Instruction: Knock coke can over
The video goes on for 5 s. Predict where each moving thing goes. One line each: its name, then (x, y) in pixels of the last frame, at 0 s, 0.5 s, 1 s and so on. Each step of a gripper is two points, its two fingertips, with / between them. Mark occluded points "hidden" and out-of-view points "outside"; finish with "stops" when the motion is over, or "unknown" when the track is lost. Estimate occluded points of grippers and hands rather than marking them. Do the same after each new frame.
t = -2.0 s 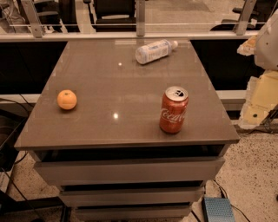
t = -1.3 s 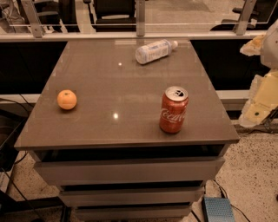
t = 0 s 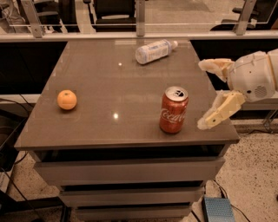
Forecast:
red Coca-Cola can: (174, 110) (174, 110) (174, 110) (172, 110) (173, 111) (173, 111) (173, 111) (173, 111) (173, 111) (171, 111) (164, 109)
robot gripper: (200, 65)/(200, 126) (183, 68)/(187, 127) (167, 69)/(174, 126) (155, 56)/(158, 114) (140, 43)/(138, 102) (141, 41)/(137, 99) (156, 43)/(154, 100) (173, 52)/(174, 107) (182, 57)/(185, 111) (173, 61)/(177, 116) (156, 62)/(160, 116)

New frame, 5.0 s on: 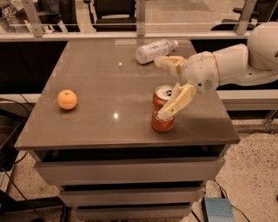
red Coca-Cola can: (164, 109) (154, 106) (150, 105) (150, 105) (150, 105) (150, 105) (150, 105) (150, 105) (141, 101) (127, 95) (112, 89)
robot gripper: (156, 62)/(160, 116) (132, 51)/(134, 107) (113, 42)/(113, 99) (129, 40)/(128, 95) (155, 47)/(157, 100) (171, 57)/(174, 109) (167, 68)/(170, 119) (154, 70)/(156, 120) (137, 63)/(139, 114) (120, 50)/(121, 102) (103, 32)/(104, 88)

